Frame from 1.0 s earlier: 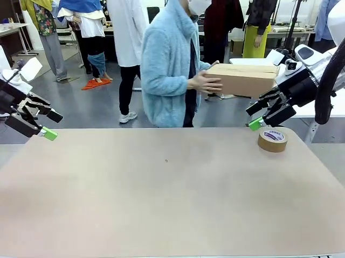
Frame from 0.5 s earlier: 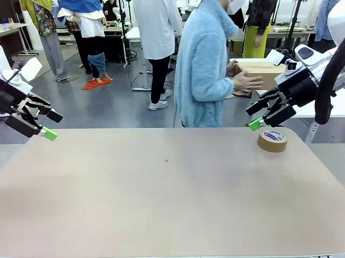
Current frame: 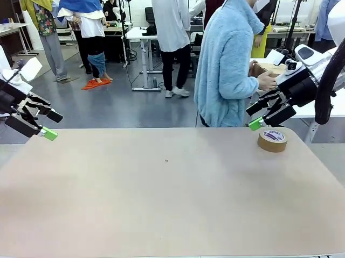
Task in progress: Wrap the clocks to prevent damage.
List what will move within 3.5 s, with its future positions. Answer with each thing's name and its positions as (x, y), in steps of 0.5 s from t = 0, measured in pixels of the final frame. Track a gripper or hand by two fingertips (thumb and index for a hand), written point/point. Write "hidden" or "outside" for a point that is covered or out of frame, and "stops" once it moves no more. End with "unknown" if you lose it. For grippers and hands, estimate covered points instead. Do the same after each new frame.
brown cardboard box: (280, 79) (285, 81) (289, 83) (291, 83) stops
hand on the right: (256, 61)/(263, 68) (261, 65)/(268, 71) (266, 68)/(272, 74) (268, 69)/(274, 75) stops
robot's left gripper: (55, 138)/(61, 121) (57, 124)/(61, 111) (48, 109)/(58, 101) (48, 116)/(57, 107) stops
robot's right gripper: (248, 114)/(250, 128) (255, 102)/(254, 113) (269, 89)/(269, 95) (269, 91)/(270, 98) stops

